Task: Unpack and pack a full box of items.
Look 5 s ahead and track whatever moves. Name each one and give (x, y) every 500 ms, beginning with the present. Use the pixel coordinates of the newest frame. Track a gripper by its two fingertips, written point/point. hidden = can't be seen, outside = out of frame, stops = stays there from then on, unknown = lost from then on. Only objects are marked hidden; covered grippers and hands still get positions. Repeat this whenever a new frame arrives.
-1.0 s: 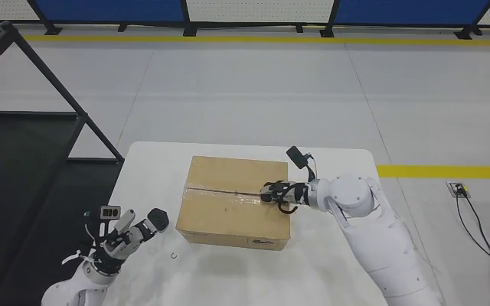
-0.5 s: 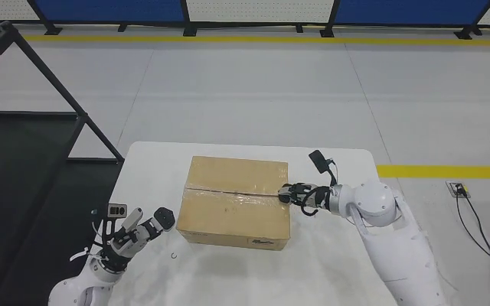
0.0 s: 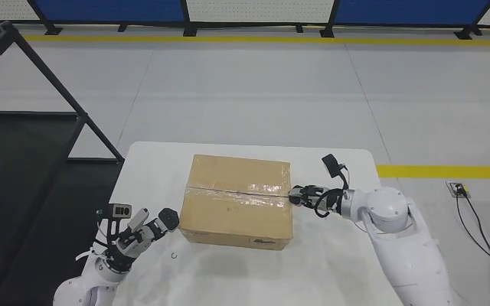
robot's left gripper: (176, 213)/(141, 211) (176, 213)/(142, 211) (176, 212)/(141, 210) (172, 211)/(136, 209) (159, 211)/(119, 211) (151, 215)/(108, 216) (149, 218)/(104, 220) (145, 216)/(99, 217) (137, 216)/(89, 218) (131, 218)/(82, 221) (124, 222)/(74, 225)
robot's right gripper: (288, 192)/(289, 192) (288, 194)/(288, 194) (285, 196)/(285, 196) (281, 182)/(281, 183) (255, 198)/(256, 198) (234, 201)/(234, 201) (225, 188)/(225, 188) (237, 185)/(237, 185) (226, 184)/(226, 184) (211, 185)/(211, 185) (199, 180)/(200, 180)

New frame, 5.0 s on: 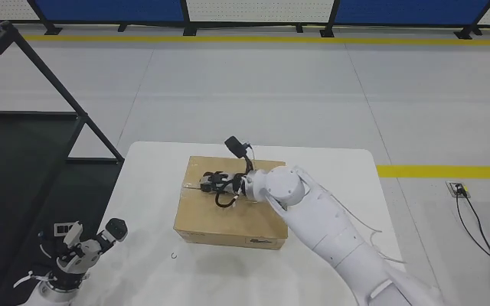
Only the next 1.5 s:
robot's left gripper: (124, 222)/(74, 225) (130, 221)/(80, 222) (141, 222)/(96, 219) (141, 222)/(96, 219)
robot's right gripper: (199, 180)/(200, 180) (230, 154)/(230, 155) (272, 157)/(256, 163) (272, 157)/(256, 163)

